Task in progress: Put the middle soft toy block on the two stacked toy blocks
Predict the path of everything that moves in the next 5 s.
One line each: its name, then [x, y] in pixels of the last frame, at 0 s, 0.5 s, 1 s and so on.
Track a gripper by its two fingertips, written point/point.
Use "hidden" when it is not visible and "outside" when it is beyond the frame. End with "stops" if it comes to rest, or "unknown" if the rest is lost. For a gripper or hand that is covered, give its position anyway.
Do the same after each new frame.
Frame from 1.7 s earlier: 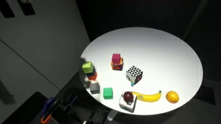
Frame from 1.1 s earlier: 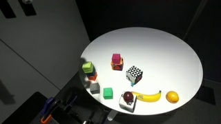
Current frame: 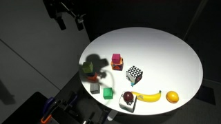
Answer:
gripper: [80, 30]/[64, 30] [96, 31]/[80, 31] [110, 38]/[95, 37] [117, 47]/[105, 43] [120, 49]/[108, 43] [120, 50]/[109, 43] [120, 50]/[109, 43] [126, 53]/[115, 45] [131, 56]/[120, 49] [135, 62]/[124, 55] [137, 67]/[127, 60]

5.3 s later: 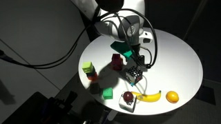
black and white patterned soft block: [134, 75] [134, 75] [134, 75] [134, 75] [135, 74] [135, 73] [136, 72] [136, 62] [133, 53] [128, 48] [123, 47]
gripper: [138, 69]/[128, 62] [138, 72]/[128, 65] [139, 74]/[129, 67] [139, 74]/[129, 68] [140, 75]/[130, 69] [139, 75]/[132, 71] [139, 71]/[135, 69] [139, 60]/[136, 59] [136, 50]/[133, 49] [129, 44]/[127, 44] [124, 44]/[122, 44]

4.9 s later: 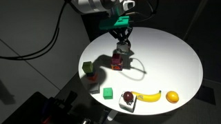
black and white patterned soft block: [123, 47] [119, 49] [115, 51] [114, 51] [114, 52] [114, 53] [114, 53] [115, 54] [116, 54] [115, 54] [113, 53]
gripper: [125, 44]/[122, 44] [120, 46]/[117, 46] [116, 47]/[113, 47] [115, 47]/[112, 47] [115, 49]/[112, 49] [115, 50]/[113, 50] [116, 51]/[113, 51] [121, 50]/[110, 50] [124, 51]/[112, 50] [123, 50]/[111, 49] [118, 47]/[106, 45]

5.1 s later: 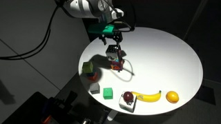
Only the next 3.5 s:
gripper: [118, 47]/[106, 45] [120, 43]/[107, 41] [121, 39]/[108, 37] [120, 39]/[106, 37] [116, 39]/[102, 37] [113, 37]/[97, 36] [110, 35]/[94, 33] [110, 33]/[93, 32]

